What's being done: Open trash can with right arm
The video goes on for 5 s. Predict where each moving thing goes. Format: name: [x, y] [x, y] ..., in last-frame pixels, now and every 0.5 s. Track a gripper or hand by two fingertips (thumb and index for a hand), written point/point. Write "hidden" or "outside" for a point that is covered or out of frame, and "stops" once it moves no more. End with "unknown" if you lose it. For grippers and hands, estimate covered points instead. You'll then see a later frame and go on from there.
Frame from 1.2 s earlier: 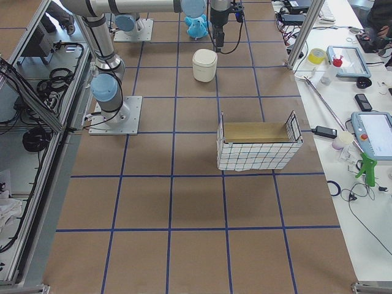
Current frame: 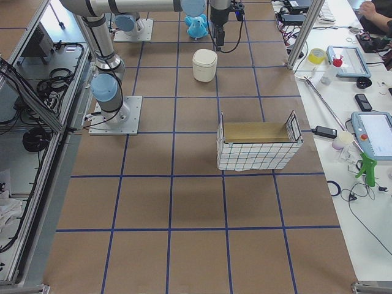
robot gripper: [219, 51]/[219, 50] [215, 47]/[215, 46] [211, 43]/[212, 42] [207, 39]/[208, 38] [205, 45]/[206, 43] [205, 51]/[205, 50] [204, 58]/[205, 57] [205, 52]/[206, 51] [210, 44]/[211, 43] [217, 43]/[217, 42] [216, 47]/[217, 46]
human hand: [365, 3]/[361, 5] [353, 6]/[349, 8] [341, 9]/[337, 11] [329, 12]/[324, 13] stops

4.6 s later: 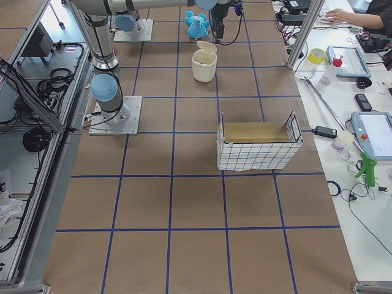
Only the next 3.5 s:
robot gripper: [217, 43]/[218, 42] [216, 48]/[217, 47] [215, 52]/[216, 51] [212, 54]/[214, 53] [210, 55]/[211, 54] [208, 55]/[210, 54] stops

